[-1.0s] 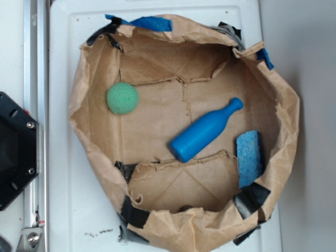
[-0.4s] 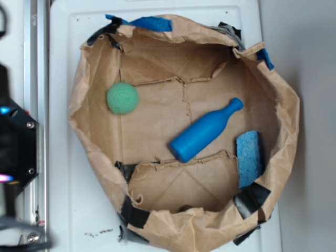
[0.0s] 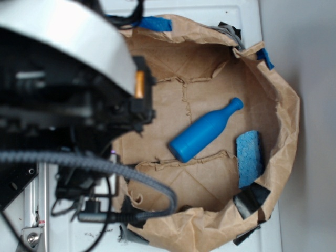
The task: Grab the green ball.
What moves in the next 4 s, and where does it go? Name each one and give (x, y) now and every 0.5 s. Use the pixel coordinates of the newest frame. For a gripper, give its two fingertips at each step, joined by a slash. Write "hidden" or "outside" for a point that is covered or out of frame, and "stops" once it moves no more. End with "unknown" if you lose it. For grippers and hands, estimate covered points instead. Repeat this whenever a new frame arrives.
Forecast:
robot's right gripper: (117, 86)/(114, 165) (161, 84)/(137, 140) (138, 80)/(127, 130) (133, 84)/(125, 130) (138, 82)/(129, 125) (135, 86)/(129, 119) (126, 89)/(122, 114) (132, 98)/(127, 126) (158, 107)/(155, 143)

